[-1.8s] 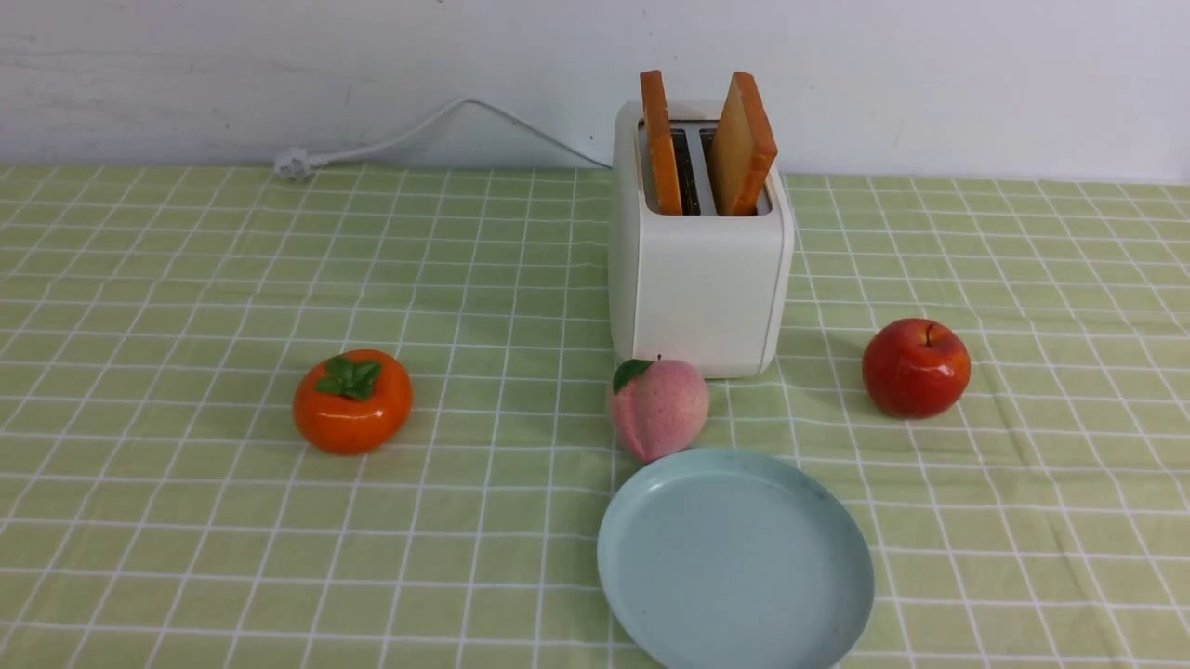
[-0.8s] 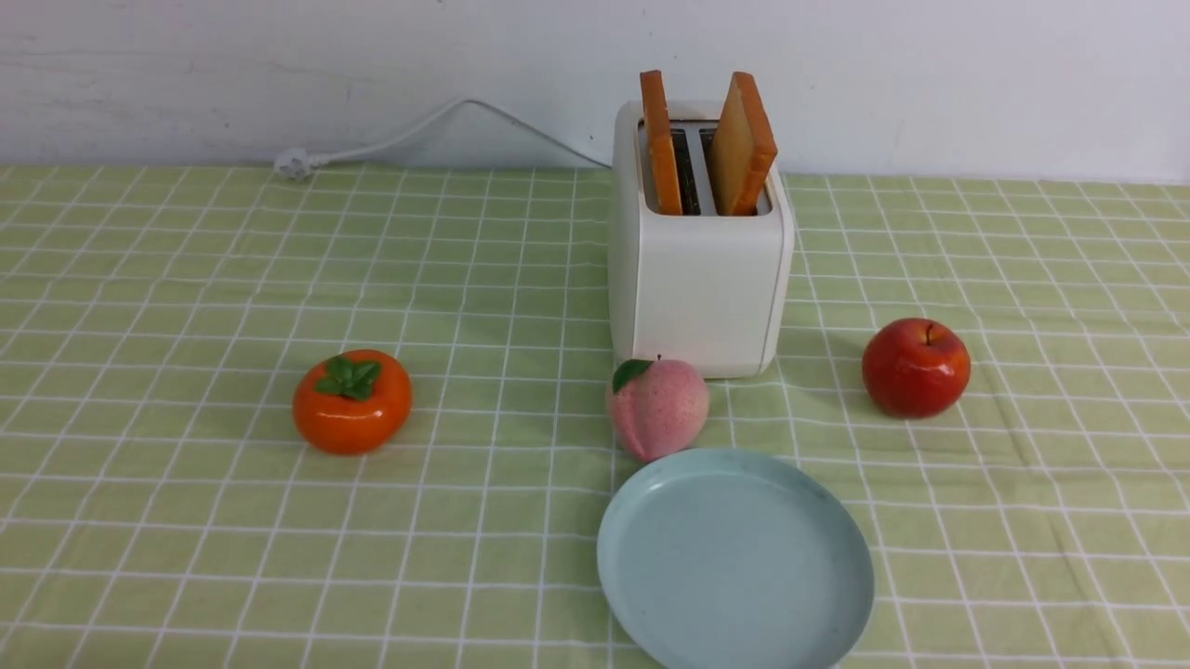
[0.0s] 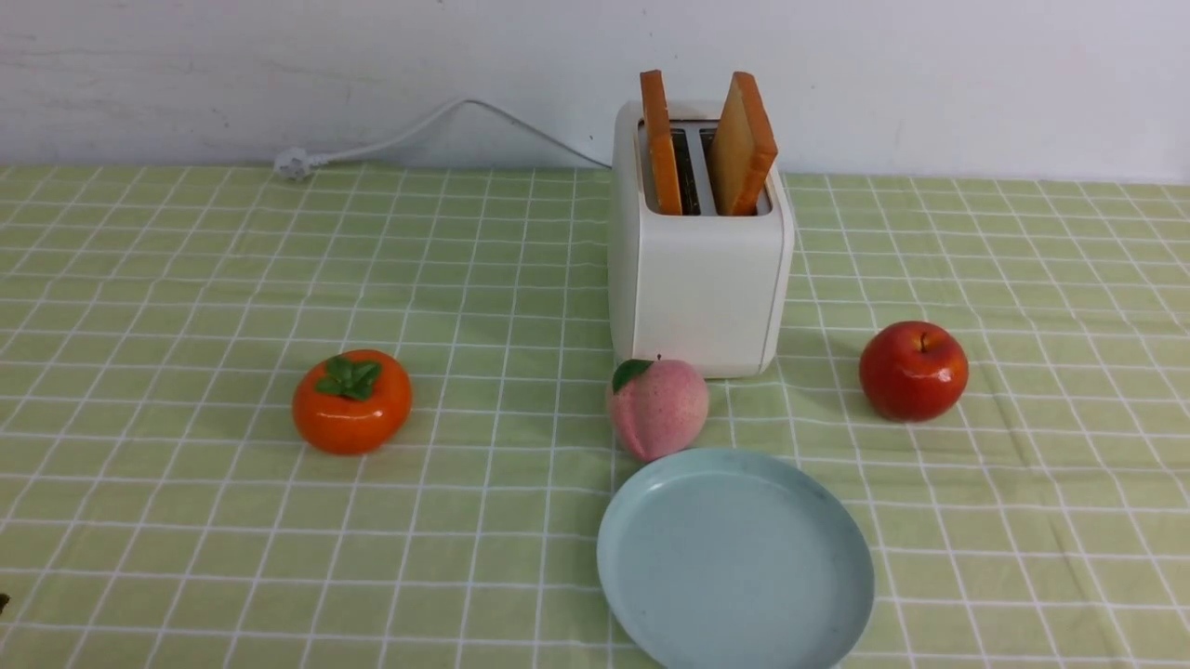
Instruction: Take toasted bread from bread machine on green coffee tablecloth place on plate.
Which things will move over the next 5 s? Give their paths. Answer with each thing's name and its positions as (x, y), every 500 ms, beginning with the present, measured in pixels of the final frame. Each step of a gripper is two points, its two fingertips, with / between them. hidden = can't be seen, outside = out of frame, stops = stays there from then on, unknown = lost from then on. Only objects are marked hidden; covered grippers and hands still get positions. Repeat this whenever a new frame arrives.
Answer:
slice of toast: (662, 151) (662, 151) (662, 151) (662, 151) (662, 151) (667, 150) (678, 147) (731, 48) (765, 205) (783, 518) (749, 552)
robot's left gripper: outside (38, 475)/(38, 475) (279, 206)/(279, 206) (600, 171)/(605, 172) (640, 149)/(717, 159) (648, 141)/(690, 145) (673, 142)/(687, 143) outside (773, 314)/(787, 317) (728, 462)/(742, 462) (625, 558)/(701, 554)

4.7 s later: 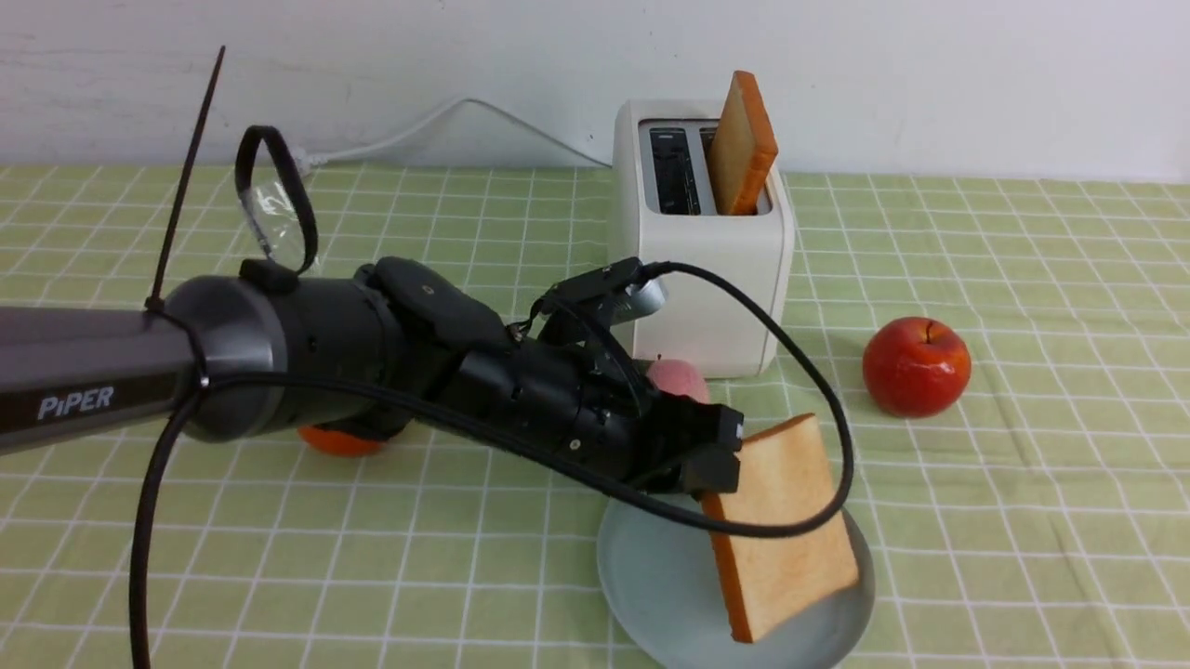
slice of toast: (781, 528) (727, 569) stops
slice of toast: (744, 151) (744, 151) (744, 151) (744, 151) (743, 144) (739, 110) (765, 128) (842, 351) (698, 539) (702, 551) (705, 563)
robot's left gripper: (713, 480)/(733, 479) (590, 525)/(678, 523) (503, 344)/(503, 344) (302, 565)/(302, 565) (263, 560)/(263, 560) (267, 567)/(267, 567) (269, 570)/(269, 570) (272, 573)/(273, 573) (274, 574)/(274, 574) (274, 576)/(275, 577) (246, 576)/(246, 576)
robot's right gripper: outside outside outside (864, 307)/(877, 306) (724, 103)/(786, 103) (724, 149)/(751, 149) outside (835, 365)/(850, 364) (710, 498)/(727, 504) (796, 426)/(859, 422) outside

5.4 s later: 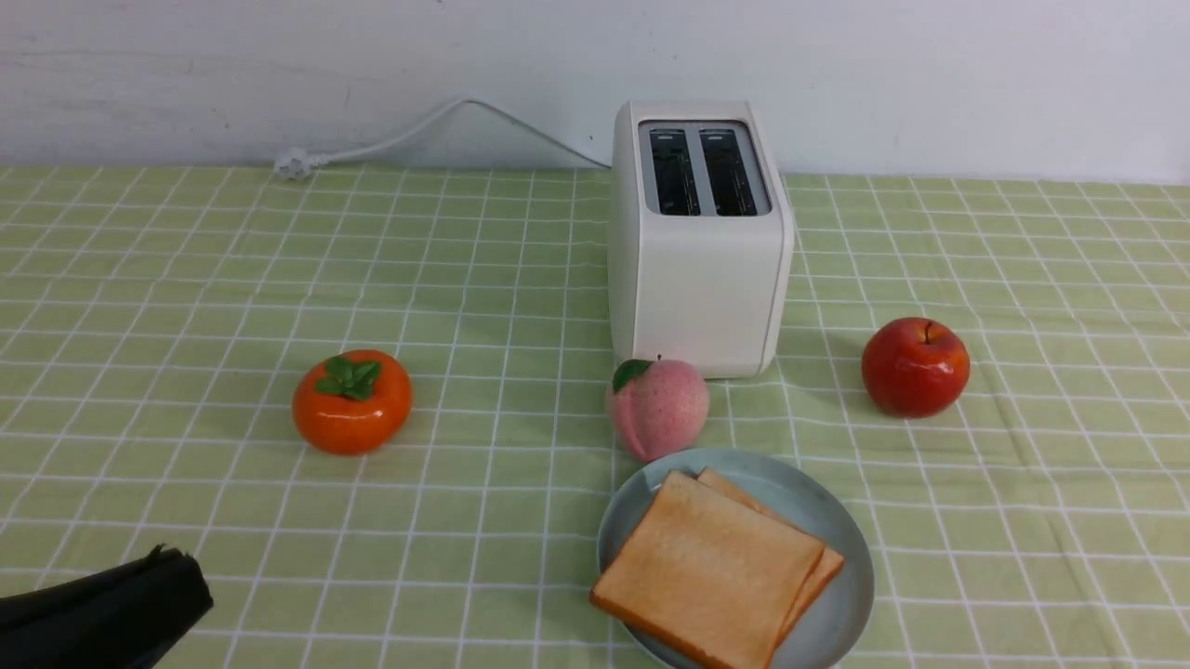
robot's left gripper: (197, 574)/(197, 574) (201, 586)/(201, 586) (201, 586)/(201, 586) (201, 588)/(201, 588) (201, 590)/(202, 592) (200, 590)/(203, 592) (177, 576)/(181, 579) outside outside stops

